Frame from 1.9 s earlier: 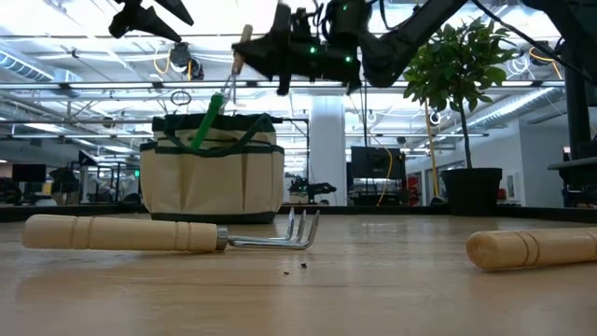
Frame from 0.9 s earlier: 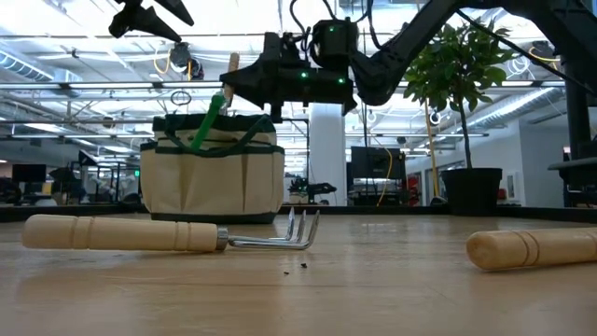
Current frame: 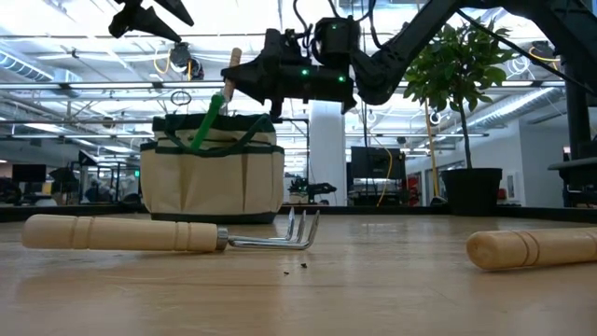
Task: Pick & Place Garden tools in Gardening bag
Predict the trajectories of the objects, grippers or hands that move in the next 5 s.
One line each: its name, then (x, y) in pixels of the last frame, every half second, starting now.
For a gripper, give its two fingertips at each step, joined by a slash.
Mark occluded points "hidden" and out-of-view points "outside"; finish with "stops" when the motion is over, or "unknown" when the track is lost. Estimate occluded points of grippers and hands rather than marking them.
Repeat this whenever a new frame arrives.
wooden-handled metal garden tool: (227, 93) (224, 126) hidden hidden hidden hidden hidden hidden hidden hidden hidden
robot's left gripper: (182, 42)/(193, 26) (182, 42)/(193, 26) (182, 42)/(193, 26) (182, 42)/(193, 27) (183, 41)/(192, 26) (155, 44)/(161, 21) (97, 70)/(91, 49) outside/(8, 84) outside outside outside
robot's right gripper: (222, 71)/(224, 76) (217, 109)/(219, 114) (217, 127)/(220, 131) (212, 122)/(217, 129) (222, 108)/(230, 115) (248, 57)/(253, 67) (285, 37)/(286, 49) (297, 32)/(297, 45) (309, 41)/(308, 52) (352, 52)/(348, 63) (382, 53)/(377, 65)

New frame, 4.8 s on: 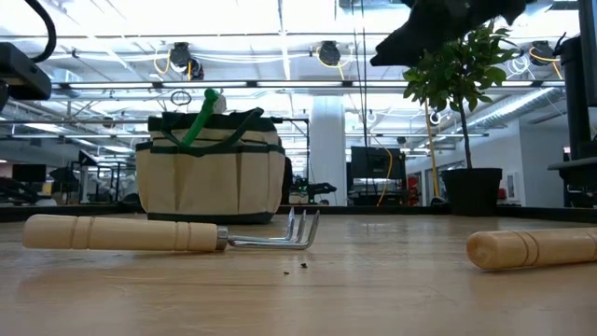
wooden-handled trowel: hidden hidden hidden hidden (30, 141) (131, 68) (208, 54) (232, 77) (243, 99) (242, 110) (243, 115)
robot's left gripper: outside outside outside outside (50, 170)/(63, 163) (153, 66)/(159, 56) (216, 25)/(220, 17) (229, 51)/(234, 46) (246, 68)/(251, 64) (245, 82)/(249, 80) (249, 93)/(254, 91)
robot's right gripper: (375, 50)/(370, 63) (394, 70)/(387, 81) (395, 80)/(389, 90) (387, 70)/(384, 81) (385, 65)/(383, 77) (385, 64)/(383, 76) (384, 62)/(382, 75) (397, 41)/(397, 55) (416, 29)/(415, 45) stops

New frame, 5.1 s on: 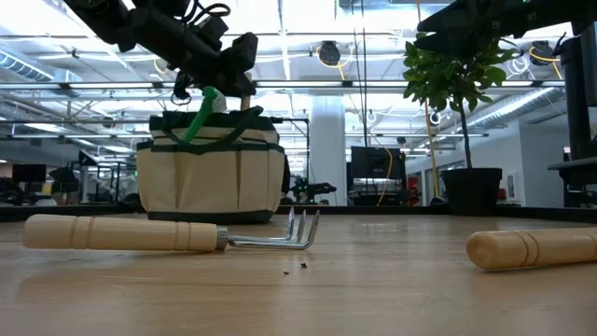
wooden-handled trowel: (243, 116) (242, 119) (240, 123) (238, 127) (238, 127) (239, 127) (241, 137) hidden hidden hidden hidden
robot's left gripper: (249, 93)/(254, 91) (241, 100)/(258, 94) (243, 85)/(261, 78) (230, 59)/(247, 50) (238, 64)/(239, 64) (239, 86)/(240, 86) (245, 98)/(245, 98) (245, 108)/(245, 108) (237, 45)/(237, 45) outside outside

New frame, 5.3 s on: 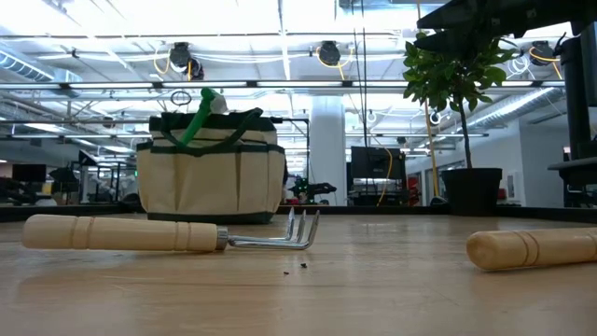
three-pronged hand rake: (171, 232) (171, 232) (171, 232) (171, 232) (171, 232) (171, 232) (171, 232) (182, 201) (212, 121) (241, 41) (274, 24)
robot's left gripper: outside (116, 23)/(116, 23) (84, 99)/(87, 71) (67, 168)/(65, 134) (60, 214)/(56, 200) (68, 247)/(67, 241) (87, 257)/(86, 256) (91, 280)/(94, 288) (112, 270)/(115, 272) (174, 62)/(181, 45) outside
robot's right gripper: (415, 26)/(414, 45) (415, 26)/(414, 45) (415, 26)/(414, 45) (415, 26)/(414, 45) (415, 26)/(414, 45) (415, 24)/(414, 44) (415, 24)/(414, 44) (415, 24)/(414, 44) (415, 24)/(414, 44) outside outside

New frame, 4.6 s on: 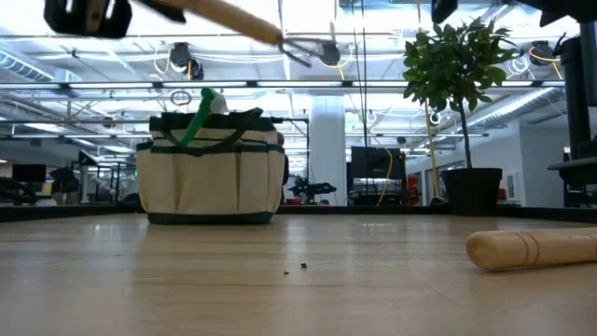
three-pronged hand rake: (247, 25) (281, 23) (314, 21) (318, 34) (322, 47) (325, 52) (325, 50) (325, 52) (330, 75) (311, 52) (285, 41)
robot's left gripper: (185, 23)/(193, 4) outside (291, 18)/(299, 6) (307, 35)/(313, 26) (307, 44)/(312, 35) (306, 44)/(312, 36) (308, 41)/(313, 32) (308, 42)/(314, 32) (296, 60)/(311, 35) (232, 61)/(246, 48) (203, 43)/(214, 32)
robot's right gripper: outside outside outside (346, 23)/(343, 6) (322, 61)/(319, 32) (312, 66)/(310, 41) (309, 67)/(307, 48) (309, 62)/(308, 55) (315, 80)/(314, 73) (305, 70)/(306, 65) outside/(276, 3)

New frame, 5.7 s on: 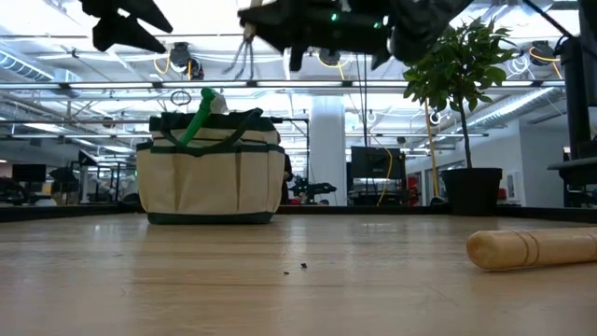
three-pronged hand rake: (248, 34) (247, 72) (244, 81) (247, 93) (249, 114) hidden hidden hidden hidden hidden hidden
robot's right gripper: (240, 12)/(241, 18) (234, 53)/(236, 58) (232, 75)/(234, 79) (232, 87)/(234, 91) (234, 104)/(237, 108) (230, 111)/(235, 117) (228, 93)/(234, 101) (263, 58)/(263, 58) (403, 24)/(395, 31) (495, 53)/(440, 76) (565, 135)/(482, 154)

